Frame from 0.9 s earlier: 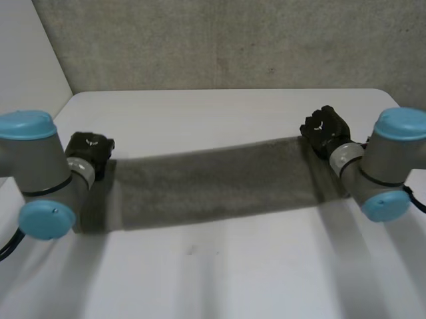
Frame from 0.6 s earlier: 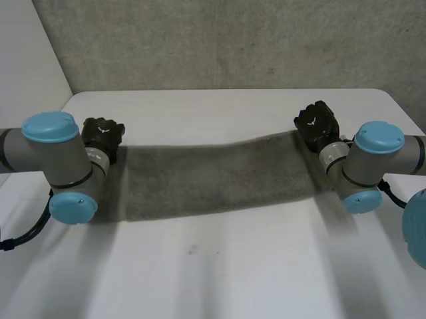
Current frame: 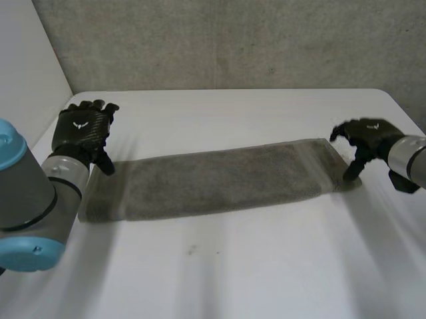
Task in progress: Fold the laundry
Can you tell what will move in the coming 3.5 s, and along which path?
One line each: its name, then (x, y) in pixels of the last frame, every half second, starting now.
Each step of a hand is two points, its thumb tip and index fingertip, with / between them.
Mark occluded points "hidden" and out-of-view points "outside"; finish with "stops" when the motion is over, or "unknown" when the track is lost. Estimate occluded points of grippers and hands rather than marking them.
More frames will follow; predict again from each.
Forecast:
gray towel: (218, 181) (221, 181) (260, 185) (229, 188) (214, 188) (214, 187) (203, 192) (192, 196)
left robot hand: (111, 172)/(116, 107) (114, 183)/(120, 120) (116, 183)/(121, 118) (128, 182)/(135, 116) (147, 198)/(156, 135) (163, 222)/(173, 165) (161, 221)/(166, 165) (159, 220)/(159, 164)
right robot hand: (347, 178)/(331, 140) (350, 179)/(348, 168) (363, 132)/(359, 118) (275, 169)/(255, 129) (247, 187)/(226, 146) (276, 186)/(267, 163) (253, 197)/(240, 165) (229, 208)/(214, 166)

